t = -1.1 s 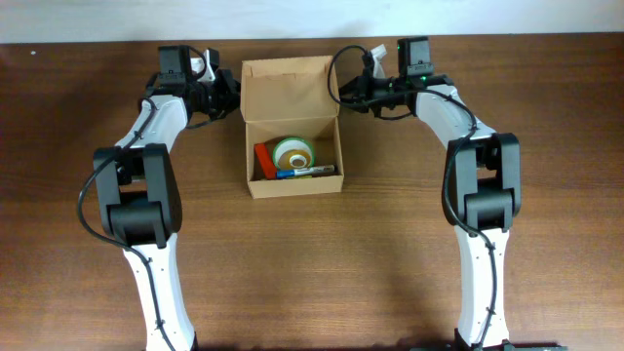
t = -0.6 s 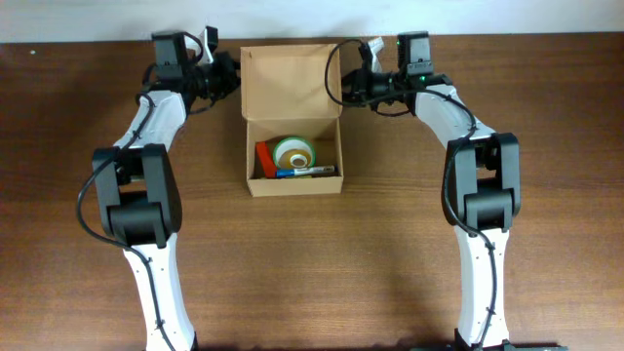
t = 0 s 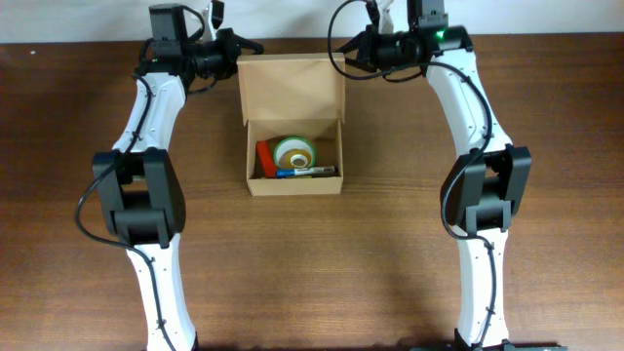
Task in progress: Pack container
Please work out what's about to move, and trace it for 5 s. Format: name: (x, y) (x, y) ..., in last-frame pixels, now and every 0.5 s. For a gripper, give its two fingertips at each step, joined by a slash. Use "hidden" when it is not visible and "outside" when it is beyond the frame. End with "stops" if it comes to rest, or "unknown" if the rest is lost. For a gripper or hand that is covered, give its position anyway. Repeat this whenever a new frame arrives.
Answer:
cardboard box with hinged lid: (293, 128) (296, 138) (297, 148) (298, 155) stops
robot's left gripper: (266, 49)/(266, 49) (278, 52)/(278, 52) (274, 93)/(274, 93) (246, 100)/(246, 100) (209, 130)/(213, 131) (255, 146)/(258, 147) (267, 154)/(270, 155) (268, 158)/(272, 159) (259, 116)/(265, 117) (114, 84)/(144, 83) (84, 92)/(140, 87)
robot's right gripper: (336, 55)/(336, 55) (353, 65)/(353, 65) (368, 68)/(368, 68) (385, 67)/(385, 67) (381, 95)/(381, 95) (359, 136)/(359, 136) (337, 160)/(337, 160) (335, 175)/(335, 175) (342, 108)/(342, 108) (465, 75)/(466, 75) (458, 72)/(507, 79)

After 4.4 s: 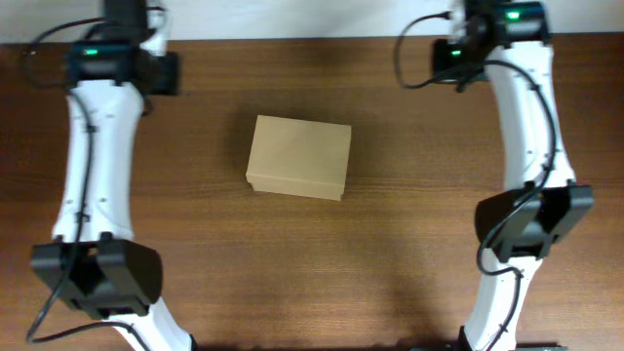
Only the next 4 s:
robot's left gripper: (133, 79)/(163, 80) (84, 92)/(140, 87) stops
robot's right gripper: (450, 74)/(450, 74) (458, 72)/(507, 79) stops

